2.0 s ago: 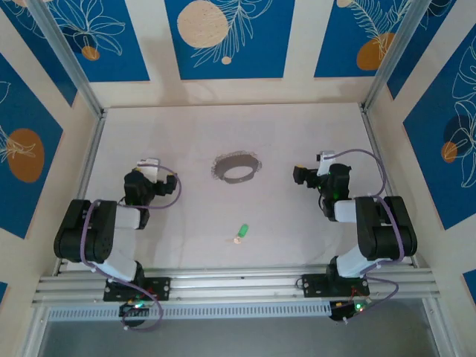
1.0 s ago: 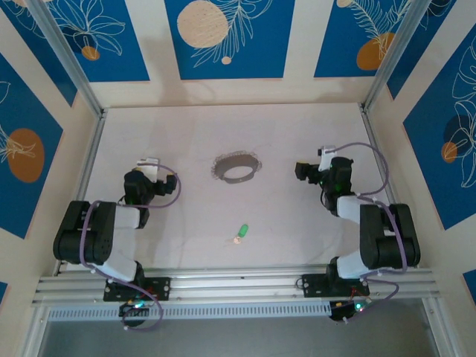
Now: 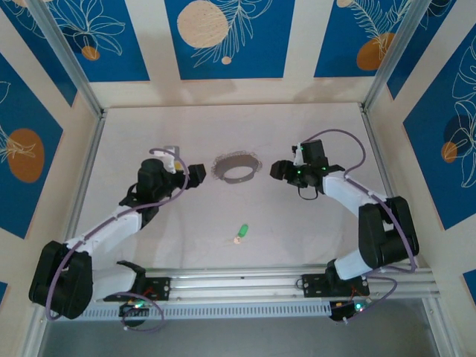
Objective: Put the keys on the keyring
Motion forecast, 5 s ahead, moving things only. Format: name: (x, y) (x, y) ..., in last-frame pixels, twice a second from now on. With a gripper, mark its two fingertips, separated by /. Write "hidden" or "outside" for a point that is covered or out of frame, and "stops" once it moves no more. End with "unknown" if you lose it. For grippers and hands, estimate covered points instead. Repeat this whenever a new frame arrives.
metal plate with keyrings: (237, 167) (237, 167) (237, 167) (236, 168) (231, 177) (227, 182) stops
robot's left gripper: (180, 165)/(202, 165) (191, 169)/(211, 169) (195, 165)/(215, 165) (196, 165)/(215, 164) (194, 162)/(214, 162) (194, 165)/(214, 165) (196, 165)/(215, 166) stops
robot's right gripper: (273, 171)/(286, 176) (258, 165)/(269, 168) (241, 163)/(251, 166) (238, 173)/(248, 175) (229, 187)/(239, 188) (238, 172)/(247, 173) (247, 190)/(256, 192) (245, 191)/(251, 192) stops

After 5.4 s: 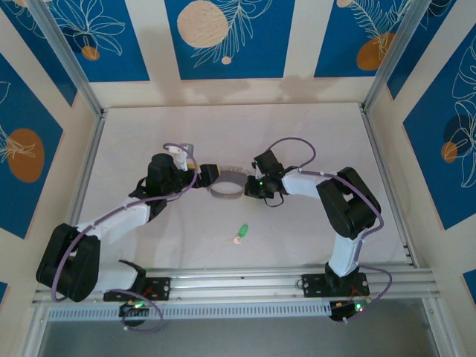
metal plate with keyrings: (229, 182) (234, 180) (234, 179) (232, 184) (231, 185) (232, 184) (232, 184) (232, 184) (232, 184) (231, 179) (236, 174)
robot's left gripper: (200, 166)/(218, 167) (200, 167)/(219, 167) (201, 166)/(219, 166) (202, 165)/(219, 166) (202, 166)/(220, 167) (202, 166)/(220, 167) (202, 166)/(220, 167) (202, 166)/(220, 167) (202, 166)/(220, 167) (199, 165)/(218, 166) (203, 135)/(222, 143)
robot's right gripper: (247, 192)/(247, 192) (253, 190)/(253, 190) (254, 182)/(254, 182) (252, 196)/(252, 196) (249, 193)/(254, 194) (253, 191)/(256, 192) (252, 192)/(255, 192) (252, 193)/(254, 193) (252, 193)/(253, 193) (253, 185)/(253, 185) (250, 162)/(250, 162)

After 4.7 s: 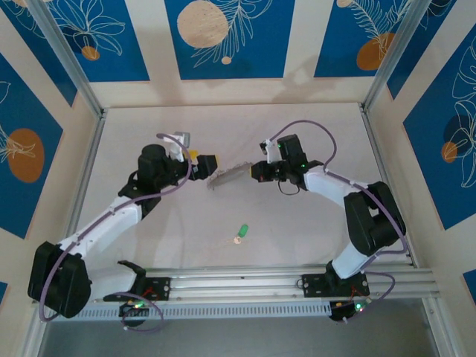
metal plate with keyrings: (231, 175) (240, 174) (244, 178) (248, 183) (251, 187) (251, 187) (251, 187) (251, 187) (251, 187) (251, 187) (256, 185)
robot's left gripper: (198, 153)/(217, 157) (210, 134)/(227, 142) (229, 135)/(239, 141) (223, 143)/(236, 147) (203, 146)/(218, 144) (219, 164)/(232, 168) (227, 169)/(236, 177) (233, 169)/(240, 176) (236, 170)/(242, 176) (239, 172)/(242, 176) (242, 172)/(242, 172)
robot's right gripper: (251, 172)/(251, 172) (251, 158)/(251, 158) (250, 147)/(250, 147) (252, 163)/(254, 162) (242, 171)/(248, 171) (258, 169)/(265, 171) (265, 176)/(272, 179) (273, 176)/(280, 179) (277, 176)/(284, 179) stops

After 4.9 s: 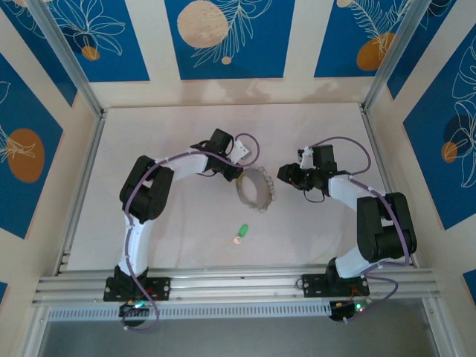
metal plate with keyrings: (256, 188) (254, 166) (254, 164) (256, 162) (257, 159) (258, 158) (254, 153) (258, 154) (257, 157) stops
robot's left gripper: (242, 173)/(242, 173) (249, 152)/(249, 152) (252, 144)/(252, 144) (255, 138)/(255, 138) (256, 134)/(256, 134) (257, 135)/(257, 135) (257, 133)/(257, 133) (257, 133)/(257, 133) (258, 134)/(258, 134) (257, 134)/(257, 134) (244, 122)/(249, 132)
robot's right gripper: (278, 174)/(284, 178) (272, 169)/(277, 171) (267, 152)/(271, 153) (265, 145)/(267, 143) (263, 145)/(265, 142) (262, 136)/(263, 134) (259, 134)/(260, 132) (258, 134)/(260, 130) (260, 132)/(261, 130) (259, 133)/(259, 133) (260, 129)/(260, 129)

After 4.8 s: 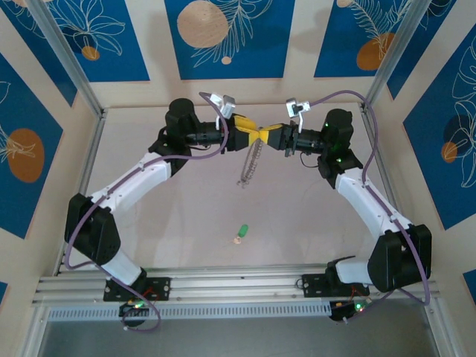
robot's left gripper: (256, 127)/(258, 134) (238, 116)/(243, 124) (243, 118)/(244, 123) (243, 121)/(243, 125) (244, 125)/(243, 129) (247, 127)/(247, 131) (250, 128)/(249, 130) (253, 132)/(253, 132) (256, 134)/(256, 134) (254, 139)/(254, 139) (255, 141)/(255, 141)
robot's right gripper: (258, 133)/(258, 133) (261, 128)/(261, 128) (259, 129)/(259, 129) (257, 127)/(257, 127) (256, 126)/(256, 126) (254, 127)/(254, 127) (253, 128)/(254, 128) (259, 127)/(262, 122) (274, 132)/(277, 127) (263, 137)/(264, 131) (258, 139)/(259, 136)

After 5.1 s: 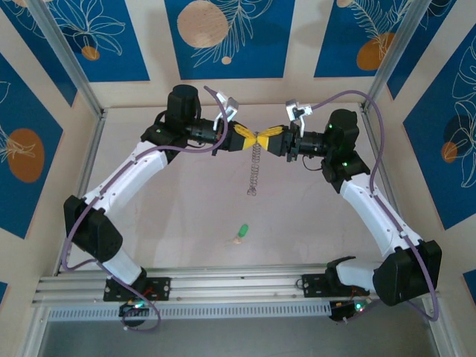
metal plate with keyrings: (254, 164) (253, 165) (252, 166) (255, 161) (257, 152) (256, 145) (254, 146) (254, 147) (254, 148) (254, 149) (259, 154)
robot's left gripper: (256, 141)/(256, 141) (256, 142)/(256, 142) (256, 140)/(256, 140) (247, 122)/(250, 131) (248, 118)/(249, 124) (250, 117)/(249, 124) (251, 119)/(251, 124) (255, 123)/(254, 127) (255, 123)/(255, 126) (256, 125)/(256, 125) (261, 130)/(261, 130)
robot's right gripper: (258, 139)/(258, 137) (257, 140)/(257, 139) (257, 142)/(257, 142) (259, 135)/(259, 135) (260, 126)/(260, 126) (260, 121)/(261, 121) (258, 122)/(259, 121) (258, 122)/(258, 122) (258, 122)/(258, 122) (260, 124)/(261, 120) (280, 131)/(283, 127)

